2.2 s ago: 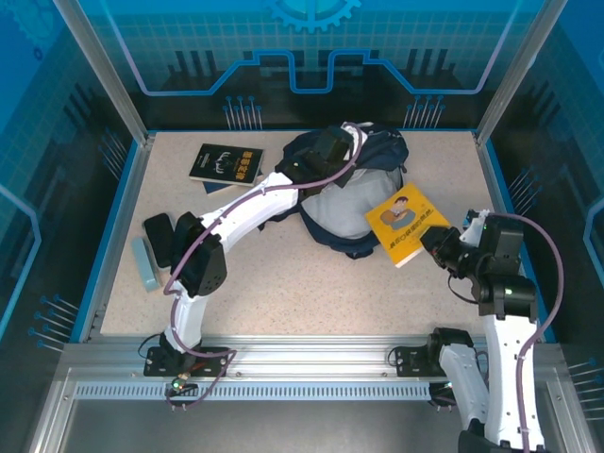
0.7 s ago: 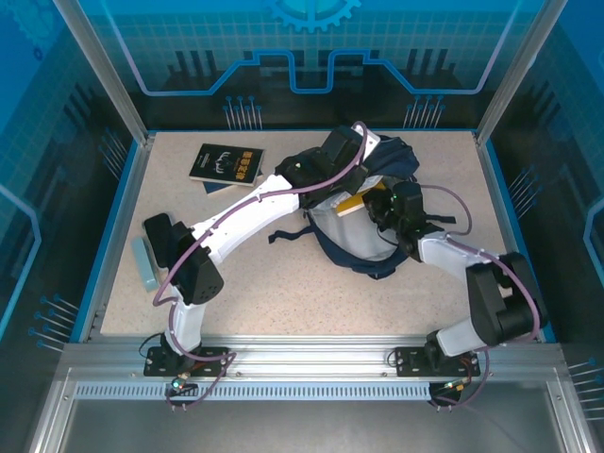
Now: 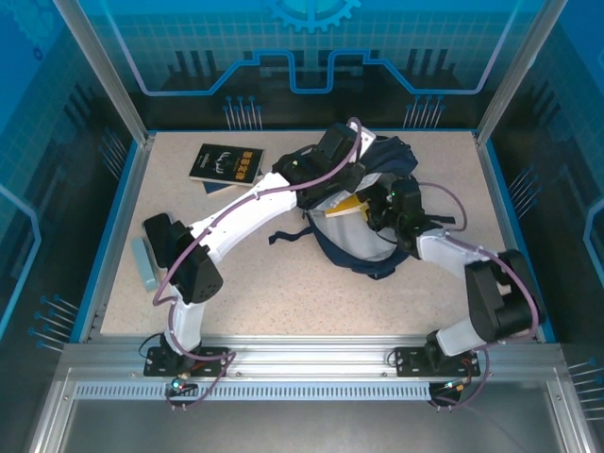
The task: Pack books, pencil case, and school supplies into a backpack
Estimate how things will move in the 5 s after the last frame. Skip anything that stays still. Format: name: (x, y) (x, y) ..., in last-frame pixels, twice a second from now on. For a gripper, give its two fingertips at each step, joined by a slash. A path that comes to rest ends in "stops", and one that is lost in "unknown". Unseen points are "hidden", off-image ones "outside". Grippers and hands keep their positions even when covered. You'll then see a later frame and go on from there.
black book with orange title: (226, 164) (226, 164) (227, 164) (228, 164) (228, 164) (228, 168) (223, 185) (218, 206) (217, 206) (219, 209) (225, 213)
blue book with yellow label: (229, 170) (229, 170) (229, 170) (229, 170) (229, 171) (230, 176) (228, 192) (224, 211) (223, 212) (223, 213) hidden
left gripper: (353, 185)/(357, 182) (344, 212)/(353, 198) (312, 205)/(320, 192) (274, 191)/(281, 181) (237, 177)/(241, 169) (228, 178)/(233, 172) (232, 196)/(237, 189) (235, 219)/(240, 213) (220, 213)/(224, 207) (218, 209)/(221, 202) (233, 209)/(236, 201)
right gripper: (357, 192)/(363, 213) (380, 221)/(381, 238) (371, 217)/(370, 233) (354, 206)/(352, 220) (337, 194)/(333, 207) (331, 193)/(328, 206) (332, 193)/(328, 207) (326, 199)/(322, 212) (309, 213)/(307, 227) (297, 222)/(295, 235) (291, 221)/(289, 234)

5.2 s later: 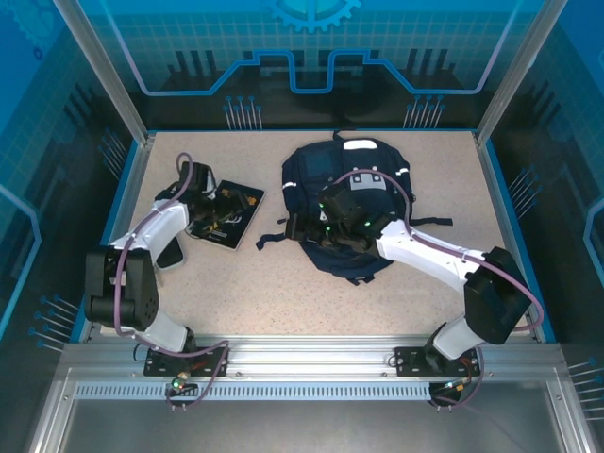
black book with orange title: (227, 215) (229, 216) (230, 216) (235, 217) (235, 216) (235, 215) (236, 211) (236, 198) (233, 174) (263, 162) (293, 149)
left gripper: (240, 209)/(243, 201) (229, 210)/(232, 202) (225, 217)/(227, 210) (226, 234)/(235, 219) (225, 242)/(235, 224) (224, 246)/(234, 229) (224, 243)/(232, 229) (225, 224)/(229, 217) (228, 200)/(232, 193) (260, 189)/(264, 181) (292, 177)/(295, 170)
right gripper: (289, 221)/(287, 234) (278, 219)/(276, 232) (265, 216)/(263, 228) (252, 213)/(252, 222) (251, 214)/(251, 222) (253, 216)/(253, 224) (255, 215)/(256, 225) (263, 207)/(269, 222) (282, 191)/(298, 212) (292, 176)/(299, 201) (301, 161)/(300, 190)

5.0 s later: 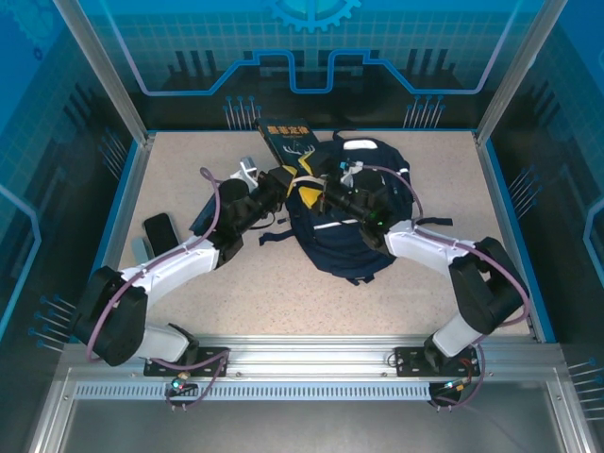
black book with orange title: (293, 149) (294, 148) (298, 149) (342, 165) (422, 196) (451, 219) (447, 223) (442, 225) (445, 224) (420, 226) (388, 229)
left gripper: (292, 177)/(295, 170) (292, 178)/(296, 171) (293, 181)/(296, 175) (296, 210)/(302, 190) (341, 240)/(349, 225) (360, 256)/(373, 243) (359, 254)/(372, 243) (357, 247)/(365, 243) (354, 224)/(359, 221) (357, 219)/(362, 217) (361, 220)/(365, 217)
right gripper: (301, 161)/(300, 190) (308, 158)/(307, 181) (312, 165)/(314, 173) (348, 179)/(350, 185) (415, 216)/(417, 222) (440, 237)/(442, 243) (438, 239)/(440, 246) (435, 241)/(436, 248) (437, 242)/(439, 248) (420, 242)/(422, 248) (397, 242)/(399, 248)

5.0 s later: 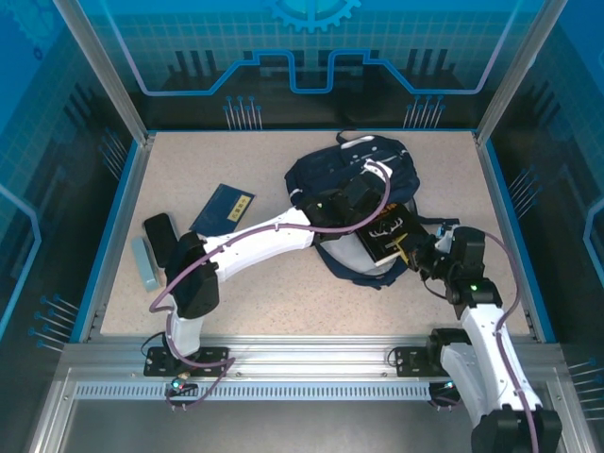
navy backpack: (354, 209) (354, 210) (352, 208) (349, 205) (345, 204) (338, 204) stops
black book with orange title: (388, 229) (373, 213) hidden hidden hidden hidden hidden hidden hidden hidden hidden
blue book with yellow label: (223, 213) (223, 213) (223, 213) (223, 213) (223, 213) (223, 213) (223, 213) (223, 213) (228, 219) (239, 242) (244, 262)
left gripper: (361, 220)/(365, 217) (360, 219)/(364, 216) (357, 215)/(361, 212) (352, 209)/(356, 206) (347, 210)/(353, 201) (322, 212)/(331, 196) (278, 208)/(284, 197) (252, 210)/(256, 203) (259, 223)/(264, 216) (276, 246)/(280, 239) (270, 265)/(274, 258)
right gripper: (397, 242)/(399, 248) (380, 224)/(382, 230) (364, 208)/(364, 219) (359, 203)/(360, 220) (376, 212)/(380, 230) (390, 221)/(390, 237) (379, 215)/(376, 230) (372, 212)/(367, 226) (371, 212)/(366, 226) (364, 212)/(360, 225) (333, 220)/(329, 232)

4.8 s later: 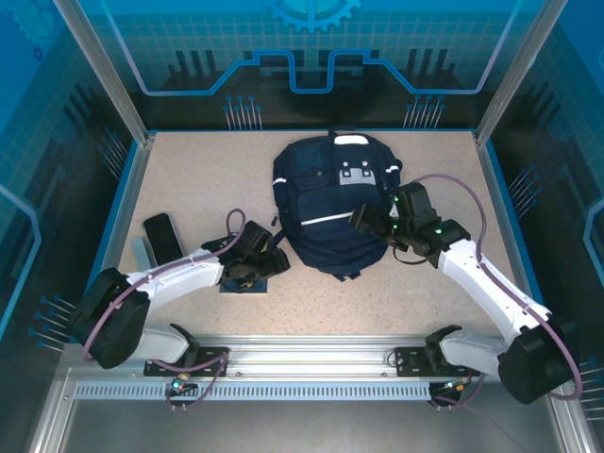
blue book with yellow label: (244, 262) (244, 262) (246, 263) (252, 266) (261, 274) (260, 274) (258, 273) (258, 272) (258, 271) (263, 266) (270, 260)
left gripper: (282, 269)/(286, 261) (253, 259)/(257, 252) (229, 251)/(233, 245) (229, 252)/(232, 245) (233, 255)/(236, 248) (236, 271)/(243, 261) (235, 277)/(243, 268) (235, 277)/(243, 268) (235, 277)/(243, 268) (239, 270)/(247, 259) (243, 272)/(260, 254)
right gripper: (356, 210)/(351, 224) (298, 235)/(297, 245) (253, 256)/(255, 264) (260, 264)/(263, 271) (267, 268)/(270, 275) (266, 267)/(269, 274) (263, 264)/(266, 271) (263, 256)/(266, 263) (261, 255)/(263, 262) (272, 251)/(275, 258) (282, 245)/(285, 252)

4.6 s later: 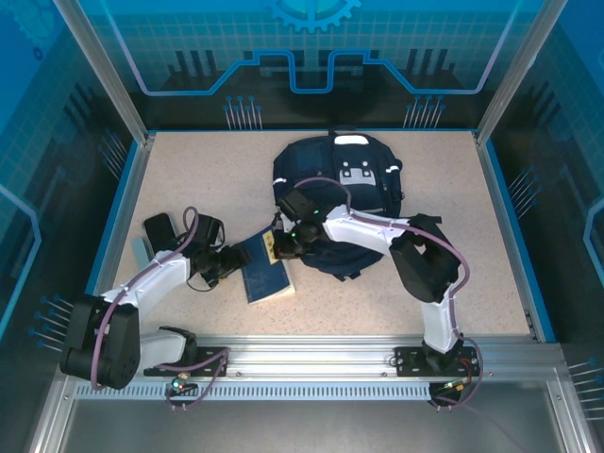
blue book with yellow label: (264, 265) (272, 259) (277, 256) (280, 255) (263, 252) (254, 220) (267, 181) (266, 166) (266, 170) (284, 185) (352, 197)
left gripper: (240, 269)/(248, 257) (244, 273)/(262, 254) (253, 268)/(269, 252) (259, 264)/(267, 253) (246, 253)/(252, 246) (239, 225)/(243, 218) (251, 189)/(255, 183) (251, 176)/(255, 170) (249, 182)/(254, 172) (246, 212)/(258, 188) (300, 232)/(304, 214)
right gripper: (275, 250)/(277, 258) (284, 243)/(287, 251) (288, 237)/(292, 245) (286, 233)/(299, 243) (290, 221)/(294, 235) (300, 217)/(309, 233) (294, 201)/(314, 219) (286, 182)/(295, 202) (291, 181)/(296, 195) (306, 187)/(310, 195) (365, 200)/(368, 207)

